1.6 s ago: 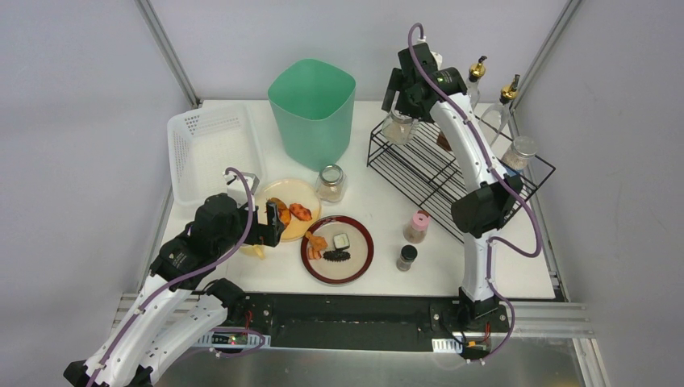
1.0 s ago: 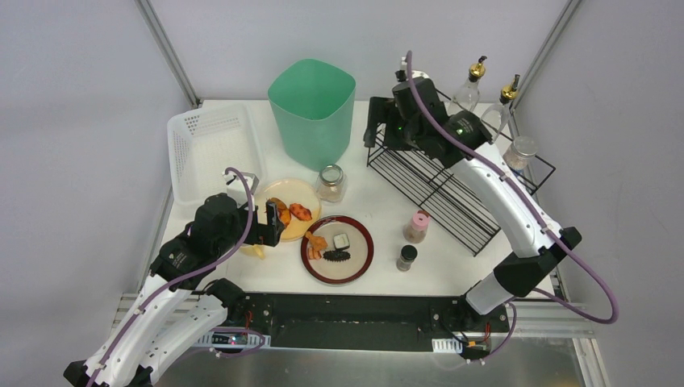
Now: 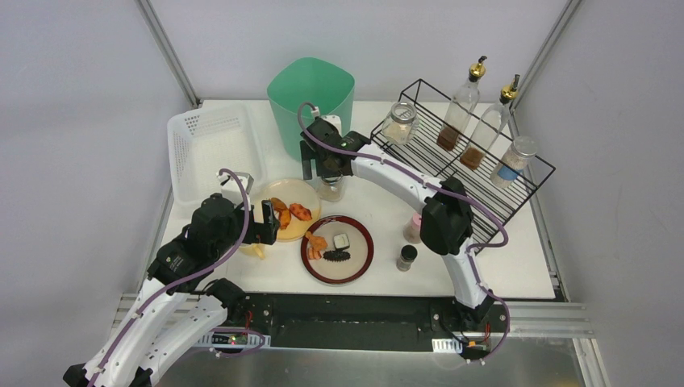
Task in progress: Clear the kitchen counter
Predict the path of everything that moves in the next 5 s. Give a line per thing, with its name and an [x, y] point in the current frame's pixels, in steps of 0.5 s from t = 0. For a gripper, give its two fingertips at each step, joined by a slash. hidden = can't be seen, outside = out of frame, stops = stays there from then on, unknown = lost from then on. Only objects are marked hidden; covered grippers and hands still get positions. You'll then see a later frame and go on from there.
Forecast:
glass jar with silver lid: [331, 184] [331, 183] [332, 183] [337, 187] [360, 173] [406, 151] [427, 146] stops
robot's right gripper: [313, 174]/[343, 170] [318, 171]/[348, 169] [321, 175]/[345, 173] [327, 182]/[348, 179] [348, 161]/[374, 158] [402, 138]/[429, 141] [426, 132]/[451, 138] [422, 134]/[446, 140] [418, 127]/[446, 136] [420, 127]/[454, 136] [434, 177]/[470, 184]

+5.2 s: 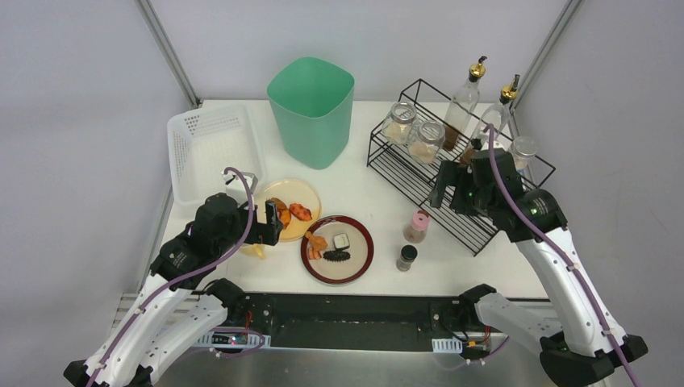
pink-capped shaker: [417, 228] [417, 228] [417, 228] [417, 228] [416, 225] [414, 207] [429, 186] [453, 174] [455, 165] stops
robot's right gripper: [432, 196]/[466, 201] [416, 219]/[449, 225] [407, 210]/[438, 221] [406, 209]/[435, 220] [411, 215]/[430, 221] [411, 212]/[427, 216] [427, 176]/[445, 180] [452, 163]/[470, 168] [452, 152]/[468, 158] [451, 151]/[467, 157] [445, 150]/[470, 160]

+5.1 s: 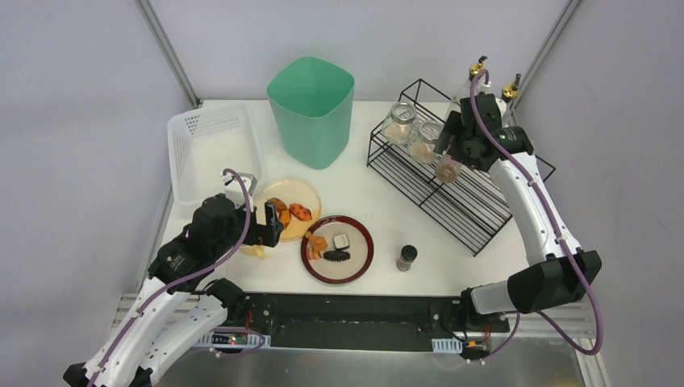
black-capped pepper shaker: [406, 258] [406, 258] [406, 258] [406, 258] [406, 258] [406, 256] [412, 236] [449, 199] [472, 187] stops
robot's right gripper: [443, 150]/[472, 161] [435, 160]/[470, 170] [409, 221]/[442, 226] [395, 242]/[428, 243] [395, 253]/[423, 253] [402, 253]/[416, 253] [408, 235]/[422, 235] [449, 194]/[464, 197] [471, 182]/[485, 187] [474, 175]/[487, 181] [466, 171]/[494, 185]

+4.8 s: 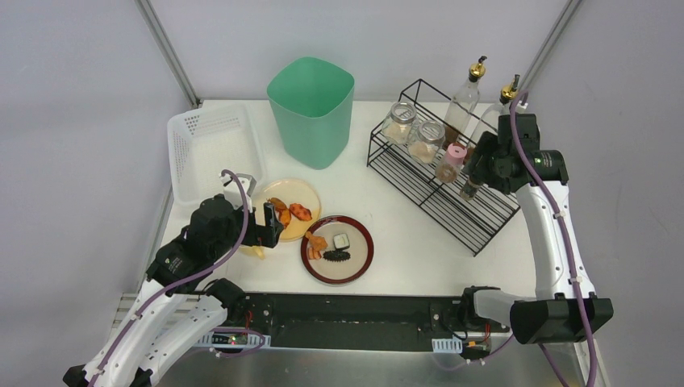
glass jar with silver lid: [426, 142] [426, 142] [426, 142] [426, 142] [426, 142] [426, 141] [426, 128] [425, 115] stops
pink-capped shaker: [451, 164] [451, 164] [451, 164] [451, 164] [451, 164] [451, 162] [450, 148] [449, 133] stops
black-capped pepper shaker: [473, 183] [473, 183] [473, 183] [473, 183] [473, 183] [474, 181] [473, 166] [472, 150] [472, 144] stops
black wire rack: [456, 168] [456, 168] [456, 168] [456, 168] [456, 168] [457, 166] [456, 153] [454, 139] stops
robot's right gripper: [469, 171]/[491, 182] [469, 170]/[498, 184] [465, 214]/[495, 229] [469, 224]/[499, 243] [471, 217]/[498, 240] [467, 215]/[496, 233] [466, 202]/[495, 219] [465, 183]/[493, 200] [467, 174]/[494, 192] [450, 165]/[480, 181] [376, 197]/[405, 199]

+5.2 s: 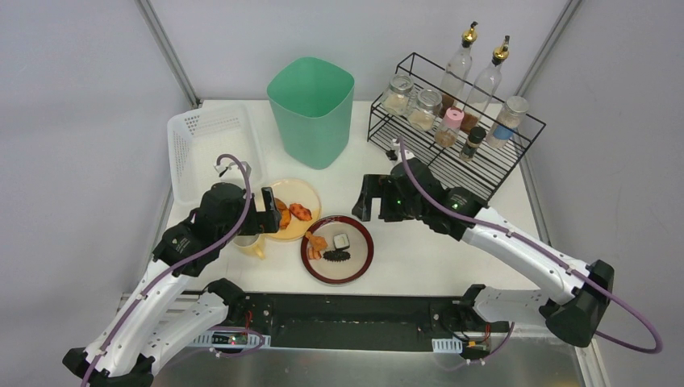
red-rimmed plate: [337, 249] [337, 249] [337, 249] [337, 249] [336, 249] [336, 249] [345, 253] [346, 250] [341, 228] [340, 174] [332, 118]
orange food pieces: [315, 246] [315, 246] [315, 246] [315, 246] [314, 245] [314, 245] [323, 249] [324, 245] [318, 223] [316, 165] [309, 107]
white sushi piece: [341, 242] [341, 242] [341, 242] [341, 242] [340, 242] [340, 242] [349, 246] [349, 241] [346, 219] [345, 165] [338, 110]
dark spiky food piece: [337, 255] [337, 255] [337, 255] [336, 255] [335, 255] [335, 255] [344, 260] [344, 256] [340, 234] [338, 179] [330, 124]
robot's left gripper: [247, 214]/[280, 214] [244, 219]/[277, 216] [242, 221]/[274, 217] [240, 223]/[272, 219] [240, 223]/[272, 219] [240, 223]/[272, 219] [239, 223]/[271, 219] [237, 222]/[270, 219] [233, 223]/[266, 220] [232, 228]/[264, 226] [231, 228]/[263, 226]
robot's right gripper: [355, 210]/[384, 209] [360, 234]/[386, 239] [365, 250]/[383, 257] [362, 254]/[371, 259] [361, 256]/[365, 258] [363, 258]/[363, 258] [374, 262]/[374, 262] [377, 259]/[377, 259] [372, 240]/[372, 240] [372, 187]/[372, 187] [364, 133]/[364, 133]

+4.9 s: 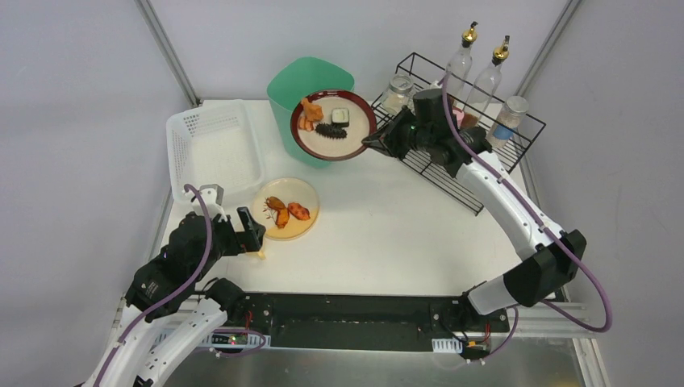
red-rimmed plate: [333, 125] [329, 95] [329, 78] [327, 78] [324, 82] [321, 87] [317, 84] [309, 85] [304, 78] [314, 60] [342, 50]
orange food pieces: [310, 114] [305, 86] [308, 72] [305, 74] [302, 88] [301, 102] [302, 104] [300, 109] hidden hidden hidden
white sushi piece: [340, 117] [334, 88] [335, 73] [331, 72] [326, 76] [317, 93] [316, 98] hidden hidden hidden hidden
dark spiky food piece: [331, 132] [326, 102] [326, 86] [321, 95] [318, 107] [319, 115] [323, 113] hidden hidden hidden hidden
robot's right gripper: [366, 141]/[366, 141] [359, 109]/[359, 109] [358, 92]/[358, 92] [356, 87]/[356, 87] [356, 89]/[356, 89] [350, 90]/[350, 90] [348, 78]/[348, 78] [329, 72]/[329, 72] [326, 61]/[326, 61] [337, 50]/[337, 50] [374, 20]/[374, 20]

